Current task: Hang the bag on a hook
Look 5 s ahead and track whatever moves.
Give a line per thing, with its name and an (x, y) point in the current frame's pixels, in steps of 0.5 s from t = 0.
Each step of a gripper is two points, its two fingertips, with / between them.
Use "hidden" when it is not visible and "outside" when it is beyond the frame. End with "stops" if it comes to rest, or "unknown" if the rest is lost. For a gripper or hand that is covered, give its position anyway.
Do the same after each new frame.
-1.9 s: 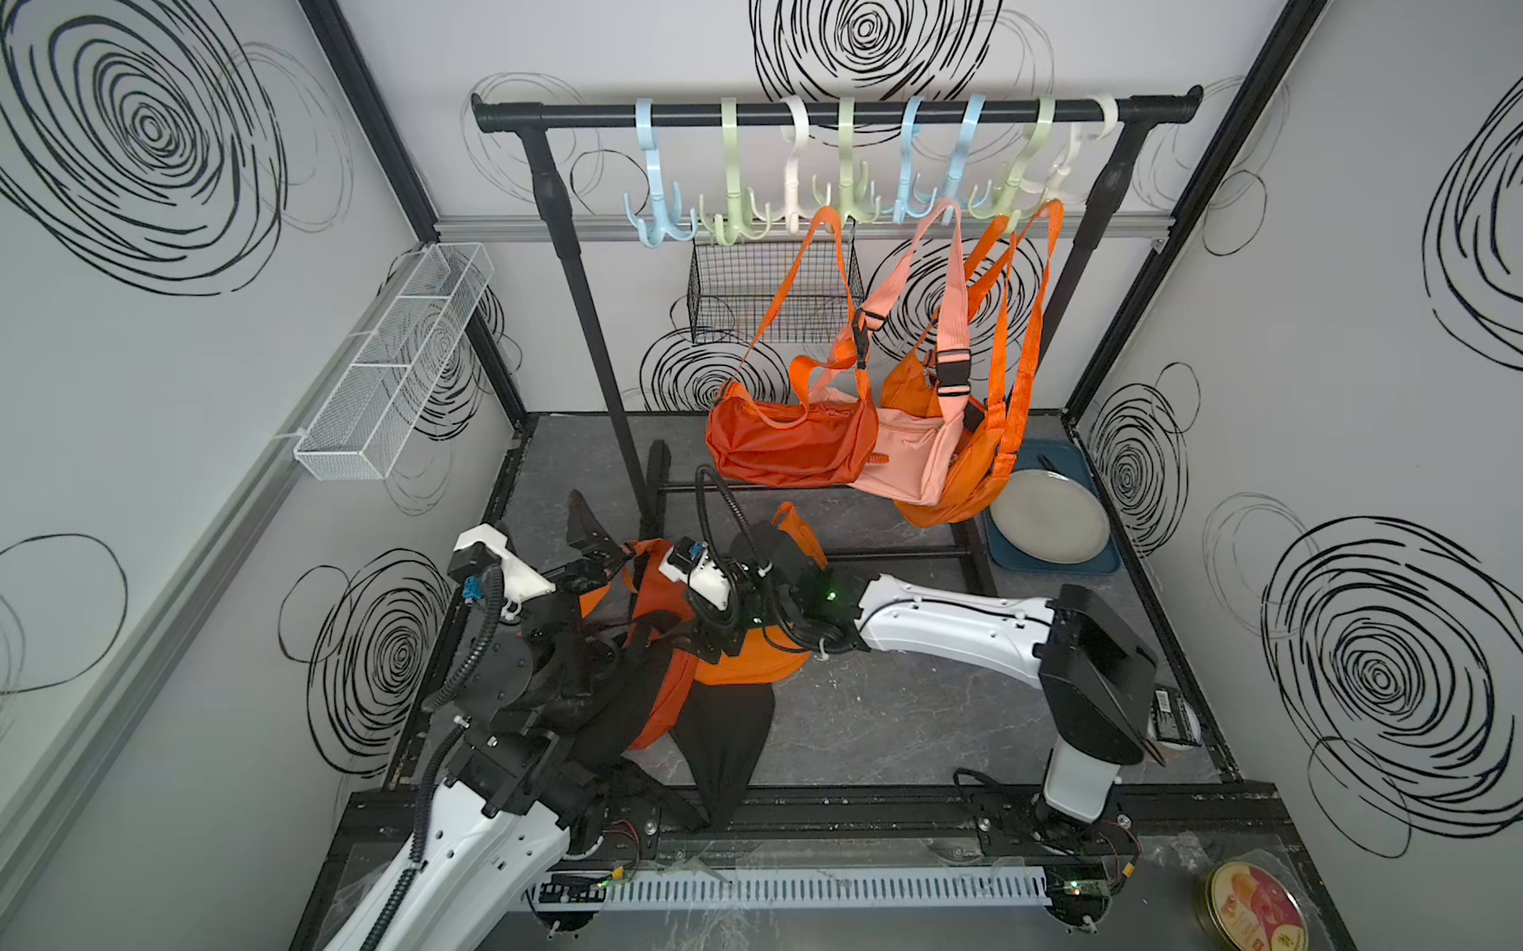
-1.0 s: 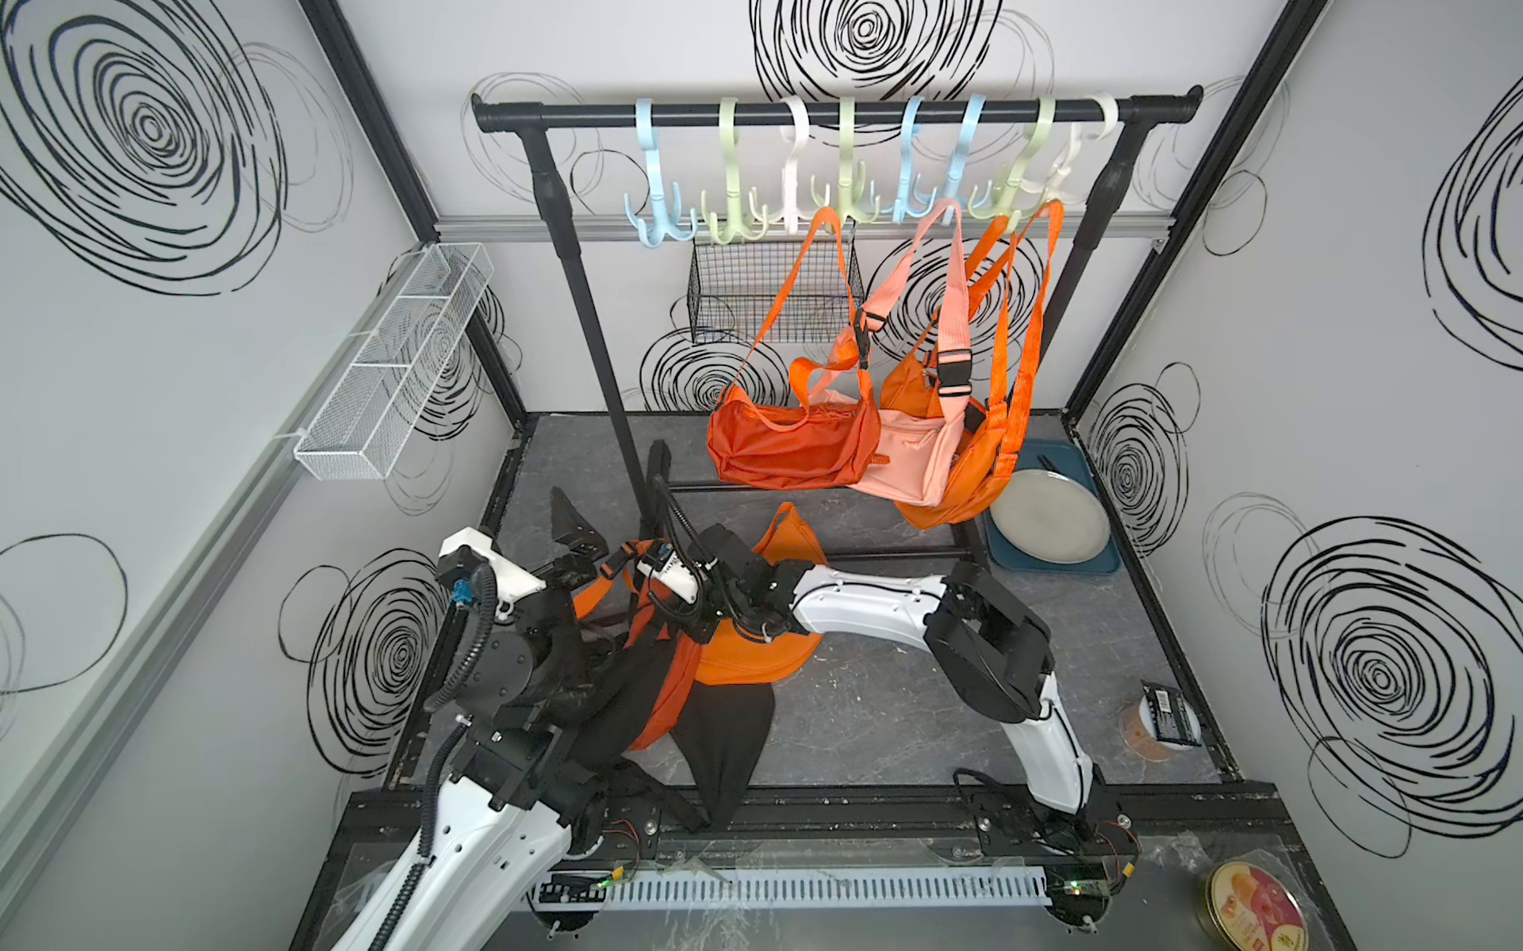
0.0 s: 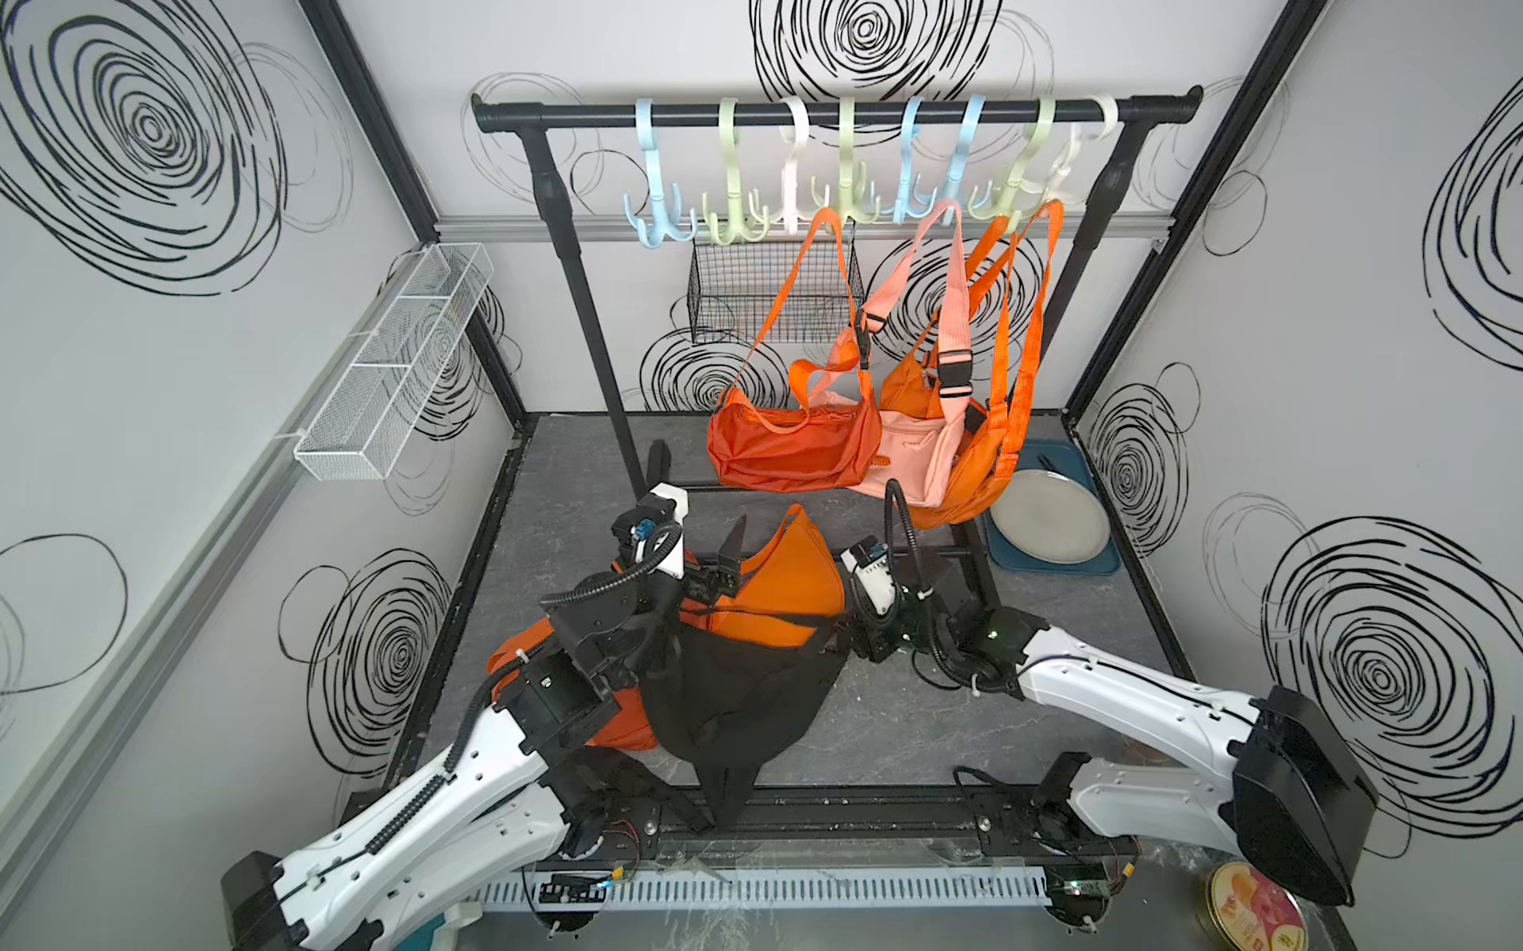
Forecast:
left gripper: (745, 514)/(747, 578) (716, 507)/(732, 569) (704, 504)/(726, 566) (704, 504)/(726, 566) (706, 504)/(726, 566) (711, 504)/(728, 566) (723, 511)/(735, 571) (738, 534)/(769, 574) (730, 540)/(754, 581) stops
right gripper: (845, 623)/(850, 630) (811, 633)/(816, 640) (800, 644)/(805, 651) (806, 654)/(810, 661) (805, 649)/(810, 656) (799, 643)/(803, 650) (797, 637)/(802, 644) (814, 585)/(819, 592) (803, 619)/(808, 627) (797, 639)/(802, 646) (801, 603)/(806, 610)

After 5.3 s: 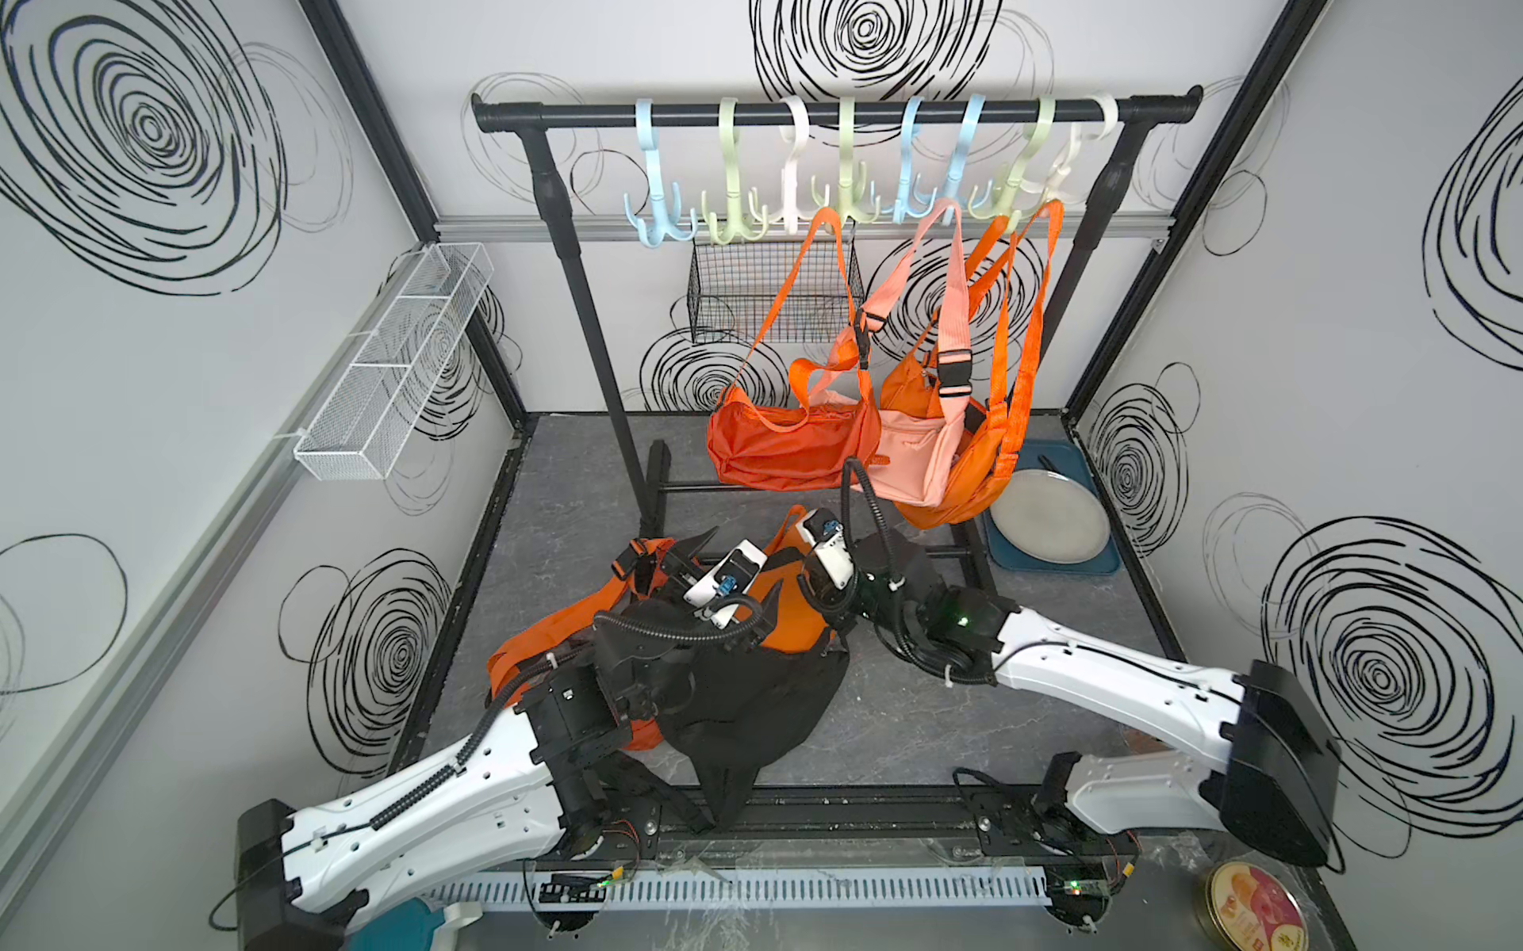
black crescent bag: (745, 697) (777, 677) (795, 665) (821, 590) (861, 467) (898, 454) stops
left gripper: (719, 525)/(781, 561) (732, 524)/(797, 555) (768, 528)/(800, 545) (817, 452)/(823, 459) (862, 317)/(867, 324) (891, 278)/(894, 286) (880, 271)/(883, 280) (877, 273)/(879, 281) (878, 279)/(880, 287) stops
right gripper: (804, 573)/(809, 580) (817, 557)/(824, 564) (832, 544)/(837, 551) (866, 430)/(869, 437) (914, 246)/(912, 255) (916, 192)/(914, 201) (909, 196)/(907, 205) (904, 204)/(902, 213) (900, 214)/(898, 224) (911, 236)/(909, 246) (918, 223)/(916, 232)

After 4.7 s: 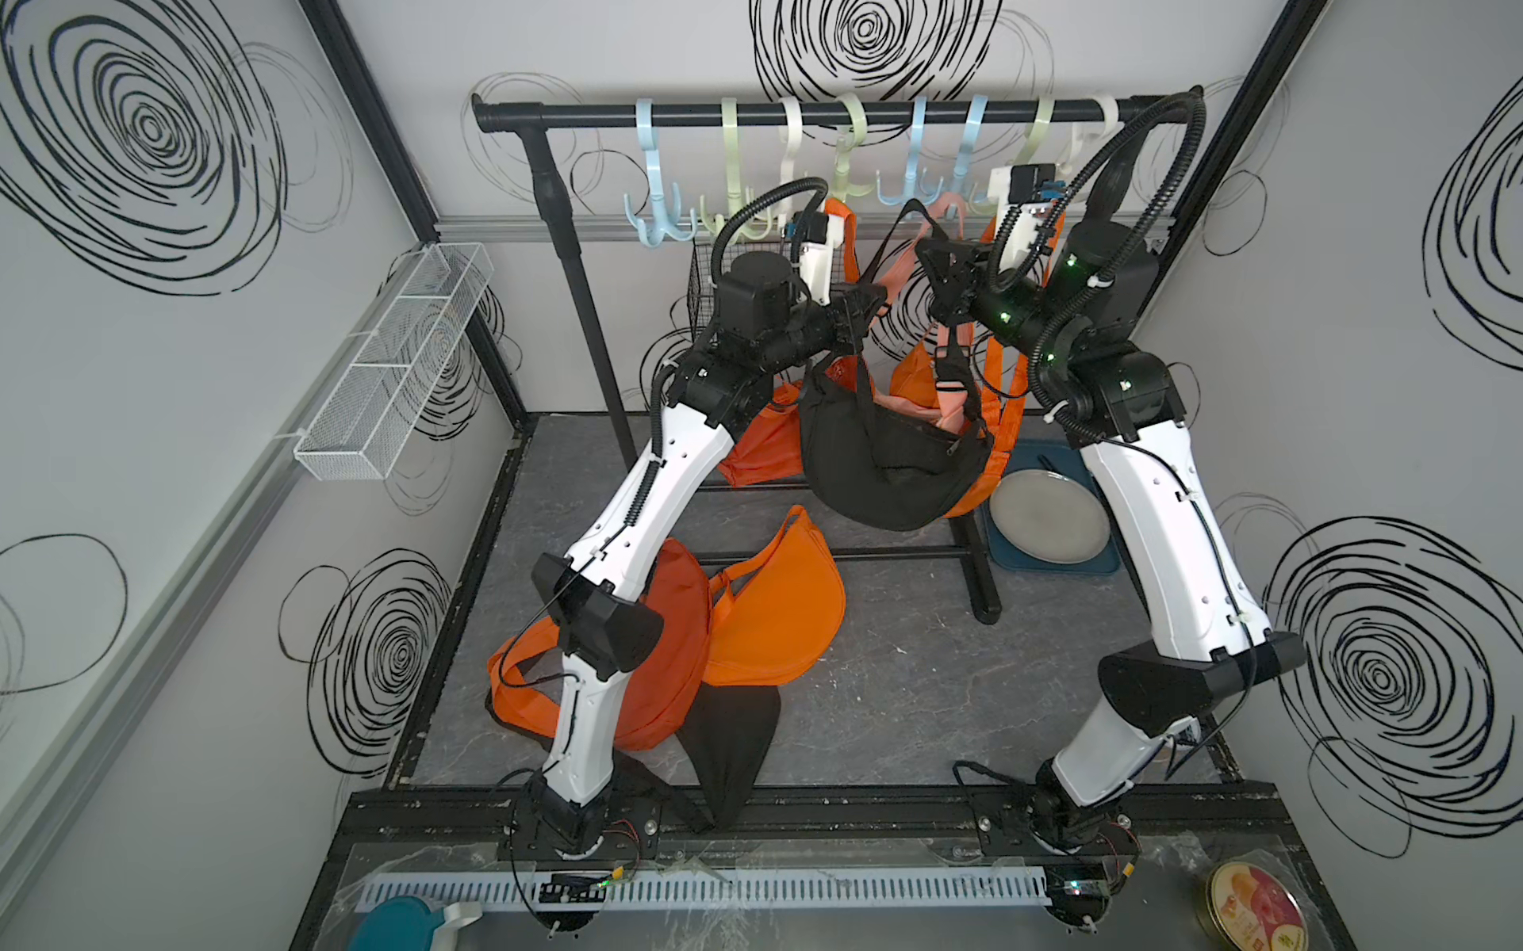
black crescent bag: (890, 456) (894, 456) (889, 447) (886, 444) (900, 456) (927, 472) (912, 469) (908, 476) stops
left gripper: (880, 288)/(883, 295) (876, 290)/(878, 297) (870, 273)/(872, 281) (877, 278)/(880, 285) (911, 301)/(913, 309) (948, 321)/(948, 330) (939, 355)/(932, 376) (834, 415)/(828, 455) (704, 483)/(702, 542) (648, 493)/(674, 551) (600, 501)/(645, 562)
right gripper: (921, 240)/(919, 250) (917, 211)/(914, 221) (919, 202)/(917, 211) (914, 213)/(911, 222) (941, 237)/(936, 247) (986, 252)/(982, 267) (991, 274)/(987, 320) (912, 381)/(921, 432) (811, 509)/(838, 559) (749, 540)/(768, 577) (675, 559)/(692, 589)

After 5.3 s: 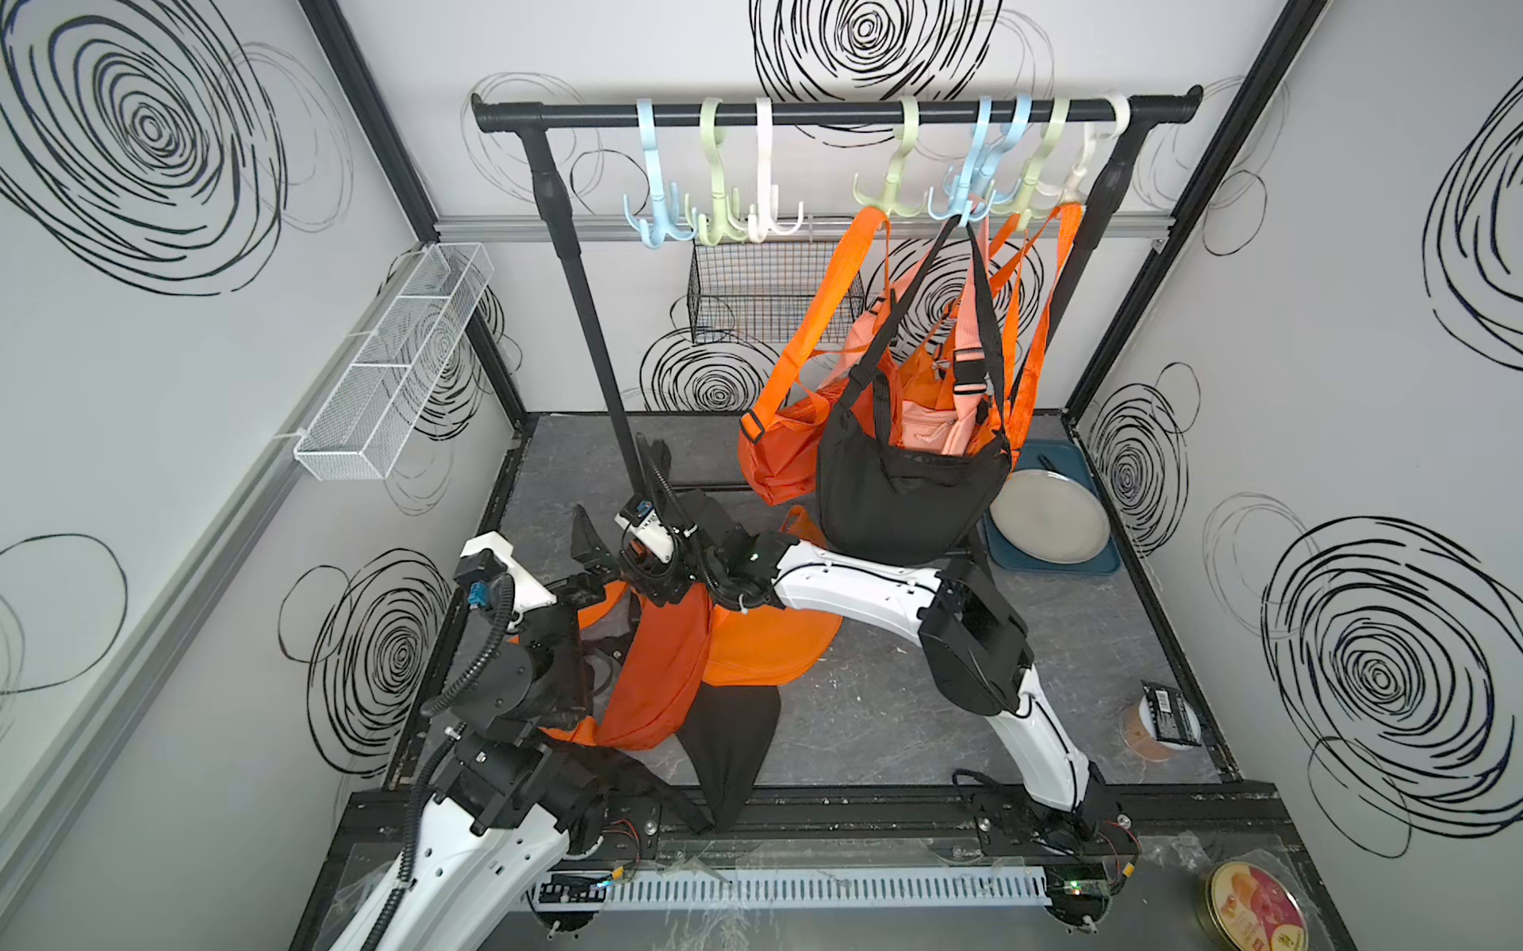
dark orange sling bag: (657, 659) (657, 660) (678, 665) (768, 689) (776, 726) (773, 731) (773, 734) (780, 726) (789, 708) (798, 697) (804, 694)
bright orange crescent bag: (771, 613) (770, 616) (773, 624) (765, 620) (768, 614) (771, 609) (774, 605) (769, 592) (758, 569) (760, 555) (764, 552)
left gripper: (578, 504)/(628, 571) (576, 504)/(628, 571) (579, 504)/(630, 570) (600, 502)/(645, 565) (625, 502)/(665, 559) (628, 502)/(666, 559) (628, 502)/(666, 559) (658, 509)/(677, 571) (721, 559)/(710, 620) (745, 607)/(745, 653) (730, 598)/(751, 623)
right gripper: (621, 559)/(640, 592) (633, 562)/(648, 586) (684, 564)/(691, 573) (792, 581)/(800, 590) (765, 655)/(783, 677) (727, 678)/(746, 703) (733, 668)/(749, 690) (755, 626)/(763, 637) (765, 586)/(772, 595) (774, 573)/(781, 582) (788, 579)/(795, 588)

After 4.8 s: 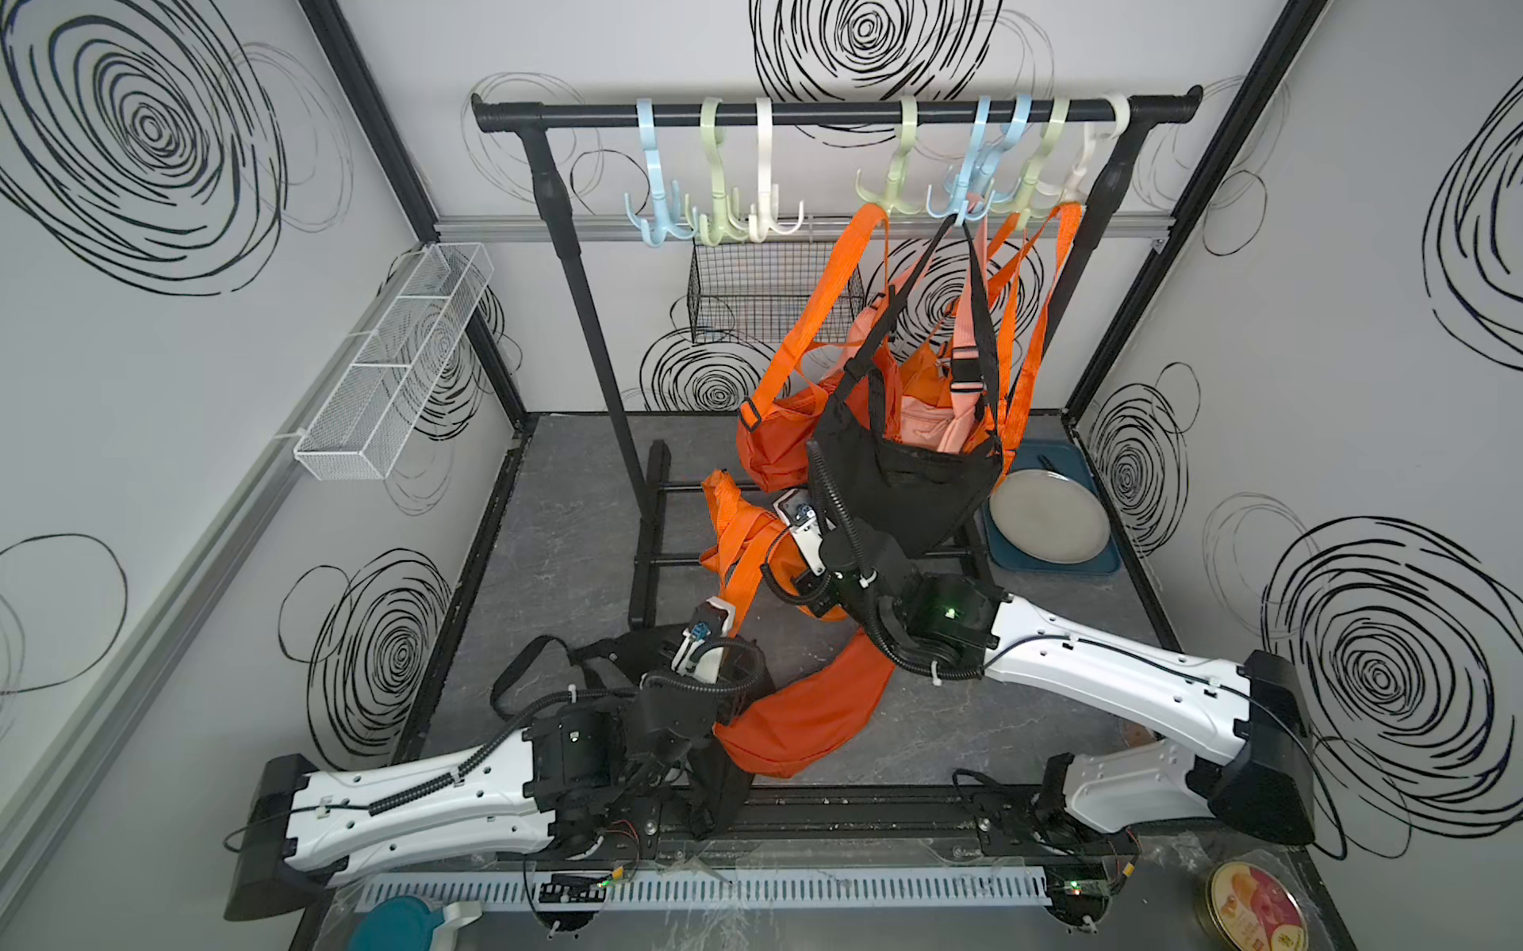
dark orange sling bag: (804, 694) (804, 694) (738, 642) (752, 654) (764, 582) (764, 473) (754, 436) (750, 416) (760, 419) stops
bright orange crescent bag: (766, 552) (761, 552) (757, 592) stops
left gripper: (735, 609)/(759, 644) (723, 585)/(742, 599) (704, 549)/(712, 556) (723, 533)/(731, 540) (720, 465)/(725, 472) (712, 350)/(717, 357) (710, 278)/(715, 285) (715, 237)/(719, 244) (727, 252)/(732, 260) stops
right gripper: (785, 573)/(792, 582) (790, 585)/(797, 594) (783, 571)/(788, 578) (759, 568)/(764, 575) (810, 444)/(808, 455) (813, 288)/(806, 302) (807, 242)/(799, 253) (806, 219)/(797, 226) stops

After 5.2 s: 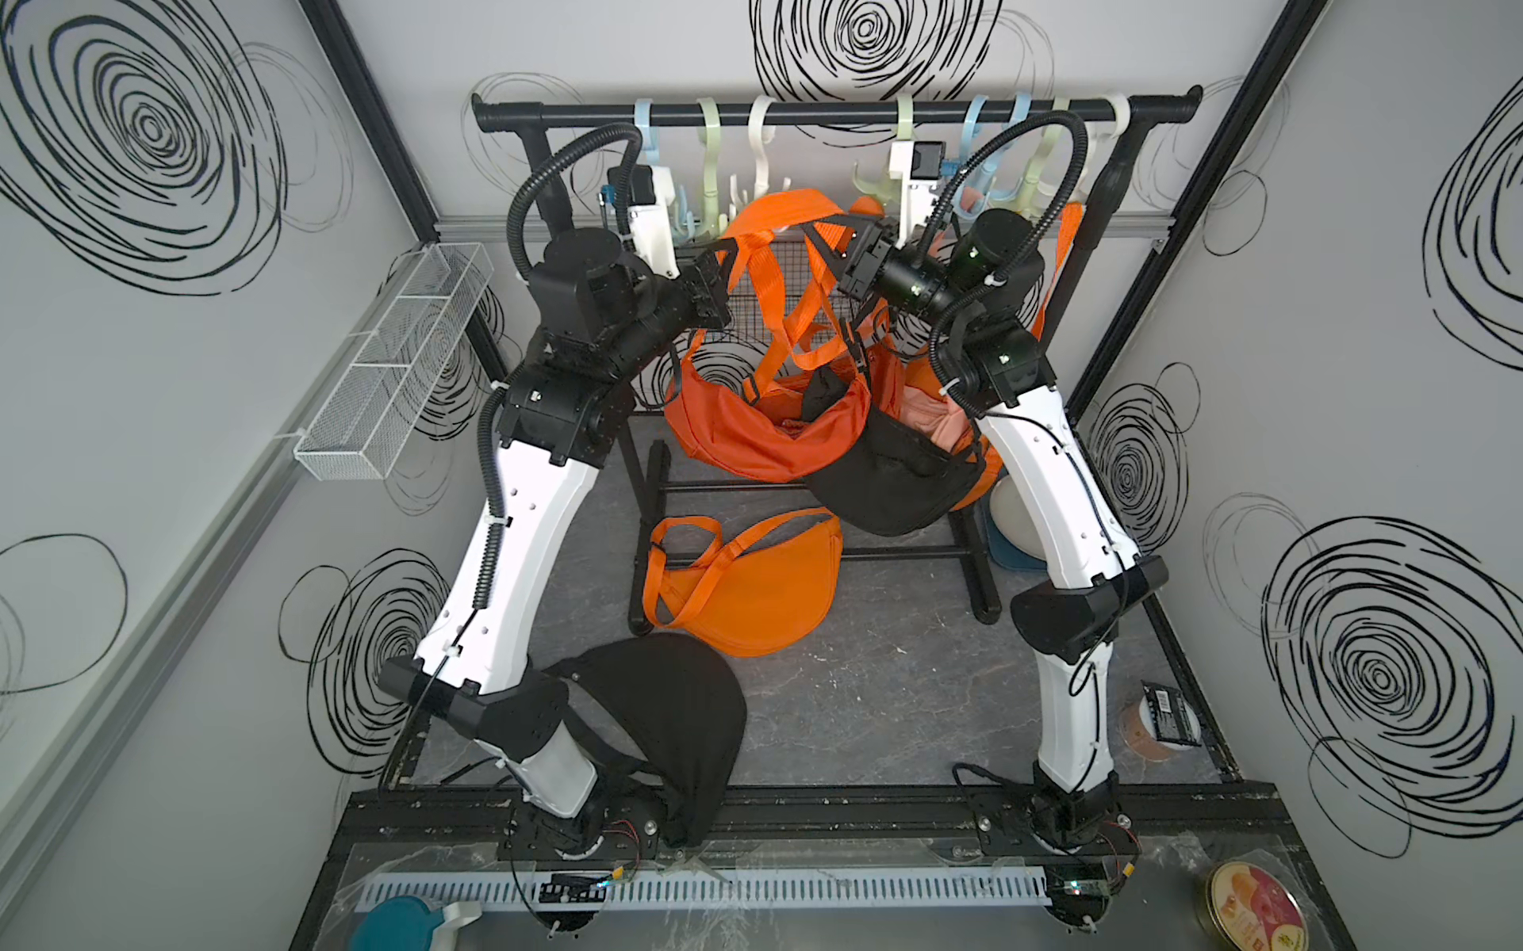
dark orange sling bag: (766, 418) (769, 421) (763, 418) (761, 410) (755, 418) (741, 421) (742, 415) (745, 423) (741, 421) (731, 414) (733, 400)
left gripper: (728, 243)/(733, 250) (733, 249)/(737, 256) (729, 248)/(734, 255) (713, 227)/(717, 234) (702, 243)/(707, 250) (690, 244)/(695, 251) (698, 247)/(703, 254) (702, 251)/(707, 258) (705, 246)/(709, 253) (684, 220)/(689, 228) (676, 208)/(681, 215)

